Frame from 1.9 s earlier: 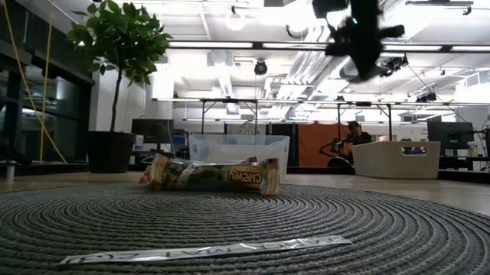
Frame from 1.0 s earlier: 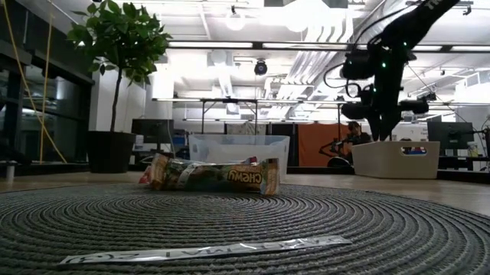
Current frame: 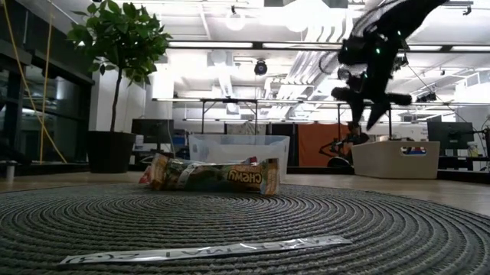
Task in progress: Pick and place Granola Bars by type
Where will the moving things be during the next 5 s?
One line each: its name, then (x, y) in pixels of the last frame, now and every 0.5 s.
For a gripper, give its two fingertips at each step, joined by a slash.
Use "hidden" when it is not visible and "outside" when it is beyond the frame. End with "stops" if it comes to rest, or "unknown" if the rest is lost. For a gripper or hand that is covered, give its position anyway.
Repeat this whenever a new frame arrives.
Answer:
robot's right gripper: (355, 130)/(366, 131) (307, 62)/(315, 66) outside/(277, 1) outside (200, 60)/(208, 74) (250, 107)/(256, 118) (267, 147)/(274, 151) (260, 163)/(270, 167) (249, 160)/(260, 165) (248, 161)/(258, 165) (239, 160)/(249, 165)

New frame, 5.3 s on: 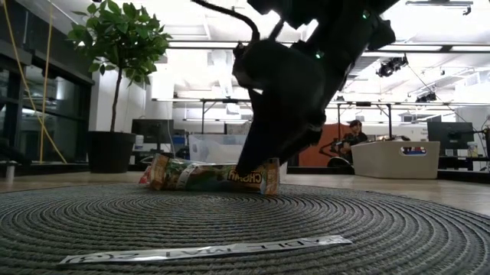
green Chewy granola bar: (214, 176) (212, 176) (211, 175) (193, 161) hidden hidden hidden hidden hidden (328, 80) (360, 95)
robot's right gripper: (238, 175)/(248, 178) (240, 180)/(248, 183) (244, 182)/(248, 184) (228, 167)/(231, 171) (186, 70)/(189, 82) outside outside outside outside (311, 42)/(315, 41) (375, 92)/(378, 90)

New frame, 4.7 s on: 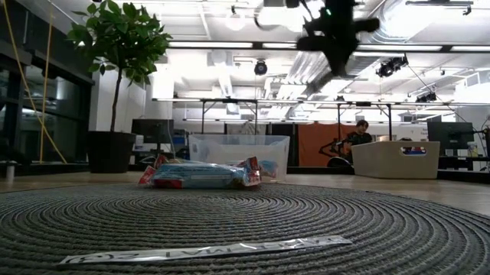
green Chewy granola bar: (328, 80) (382, 105) (384, 135) hidden hidden hidden hidden hidden hidden hidden hidden
robot's right gripper: (336, 73)/(339, 72) (393, 101)/(396, 99) (393, 133)/(397, 132) (392, 156)/(396, 156) (389, 160)/(398, 159) (377, 148)/(391, 149) (346, 76)/(354, 85) outside outside outside outside

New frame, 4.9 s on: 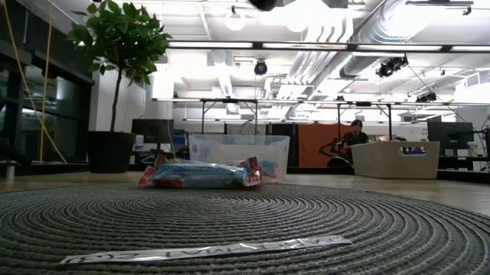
robot's right gripper: outside (215, 55)/(214, 77) (214, 133)/(216, 137) (218, 152)/(219, 150) (217, 162)/(218, 158) (218, 169)/(219, 164) (220, 179)/(220, 173) (219, 185)/(220, 177) (225, 189)/(225, 184) (198, 162)/(200, 163) (133, 10)/(135, 25)

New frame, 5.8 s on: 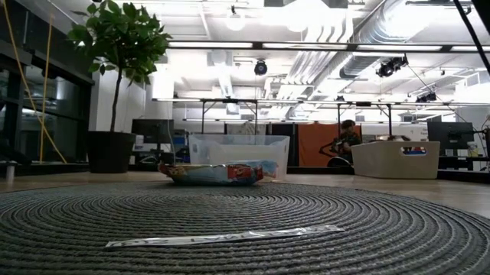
blue and red granola bar: hidden (242, 66) (247, 119) (242, 139) (239, 140) (241, 142) (242, 144) (244, 150) (252, 165) stops
robot's right gripper: outside (255, 64)/(256, 64) (264, 132)/(265, 130) (243, 138)/(245, 138) (249, 140)/(250, 141) (250, 143)/(251, 144) (248, 143)/(251, 145) (249, 144)/(252, 146) (247, 142)/(253, 147) (248, 134)/(253, 139) (245, 86)/(250, 93)

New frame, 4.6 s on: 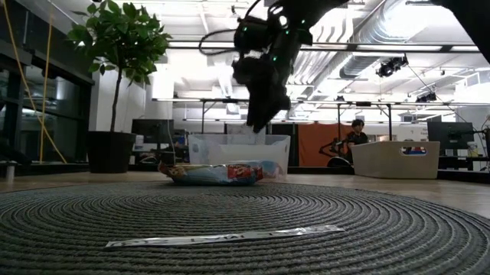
robot's right gripper: (248, 128)/(254, 132) (241, 73)/(246, 82) (224, 3)/(228, 16) outside outside (164, 99)/(169, 106) (200, 145)/(203, 142) (207, 157)/(206, 154) (211, 167)/(210, 163) (211, 183)/(210, 178) (213, 183)/(213, 181)

